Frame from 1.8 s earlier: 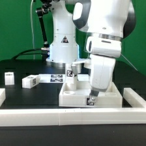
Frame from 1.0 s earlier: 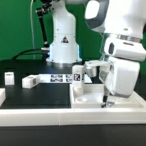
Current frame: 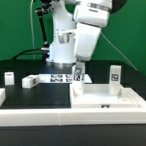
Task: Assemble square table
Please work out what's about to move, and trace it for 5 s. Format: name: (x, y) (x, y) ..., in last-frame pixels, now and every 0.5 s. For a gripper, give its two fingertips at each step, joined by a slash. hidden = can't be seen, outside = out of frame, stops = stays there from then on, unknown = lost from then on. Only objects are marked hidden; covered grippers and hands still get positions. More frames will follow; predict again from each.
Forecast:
gripper: (81, 75)/(81, 70) (71, 77)/(77, 73) (38, 76)/(54, 73) (34, 76)/(55, 75) (27, 77)/(49, 77) (22, 75)/(44, 77) (18, 75)/(38, 77) (16, 75)/(35, 77) (16, 75)/(34, 77) (18, 76)/(36, 77) (20, 77)/(38, 79)

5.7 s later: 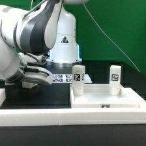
white table leg: (31, 81) (33, 81) (38, 78) (39, 75) (42, 74) (45, 73) (47, 72) (55, 71) (61, 73) (90, 72) (107, 72)
gripper: (22, 81)/(39, 83) (28, 82)/(36, 83) (34, 79)/(42, 80) (34, 75)/(43, 76) (37, 75)/(47, 76) (44, 71)/(54, 71) (46, 68)/(57, 69) (51, 68)/(62, 69) (56, 70)/(68, 71) (91, 68)/(103, 69) (97, 69)/(108, 70)

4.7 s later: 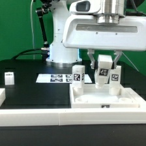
white table leg: (103, 71) (109, 73) (125, 73) (129, 76) (130, 78) (128, 80) (129, 83) (129, 85) (128, 86) (127, 86) (127, 86)
gripper: (97, 69)/(108, 69) (107, 70)/(119, 70) (119, 71)/(131, 71) (130, 72)/(142, 72) (126, 73)/(138, 73) (123, 76)/(134, 77) (125, 80)/(136, 80) (125, 82)/(136, 82) (125, 82)/(136, 82) (118, 82)/(143, 82) (117, 79)/(142, 80)

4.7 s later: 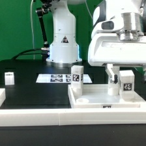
gripper: (118, 82)/(143, 83) (113, 73)/(139, 74) (111, 75)/(137, 75) (109, 74)/(134, 74) (106, 76)/(133, 74) (112, 75)/(140, 73) (116, 76)/(144, 74) (112, 79)/(140, 78) (119, 79)/(132, 78) (121, 78)/(133, 79) (125, 76)/(134, 79)

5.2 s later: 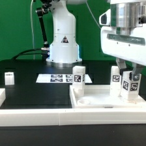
white square tabletop: (104, 99) (104, 99) (104, 99) (104, 99) (104, 99) (104, 99) (104, 99) (103, 99) stops
white table leg: (130, 87) (129, 87) (129, 87) (129, 87) (129, 87) (129, 87) (128, 88) (126, 88) (124, 89) (126, 89) (127, 89)
gripper: (125, 76)/(133, 79) (124, 77)/(132, 81) (118, 77)/(138, 83) (114, 79)/(140, 82) (117, 81)/(144, 82) (116, 81)/(143, 81) (123, 82)/(135, 82) (120, 82)/(132, 83) (118, 83)/(129, 85) (121, 83)/(129, 85) (123, 83)/(127, 86)

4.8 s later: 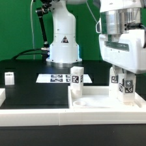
white square tabletop: (102, 100) (102, 100) (103, 100) (103, 100) (103, 100) (103, 100) (103, 100) (102, 100) (101, 100) (103, 100) (105, 100)
white table leg: (126, 89) (128, 89) (128, 89) (128, 89) (128, 89) (128, 89) (128, 89) (127, 89) (126, 89) (128, 89) (131, 90)
gripper: (122, 83)/(127, 86) (124, 83)/(126, 86) (126, 83)/(126, 86) (125, 81)/(132, 88) (120, 81)/(138, 87) (117, 82)/(143, 85) (115, 82)/(144, 83) (113, 82)/(140, 82) (121, 82)/(133, 82) (122, 81)/(134, 83) (126, 82)/(133, 84)

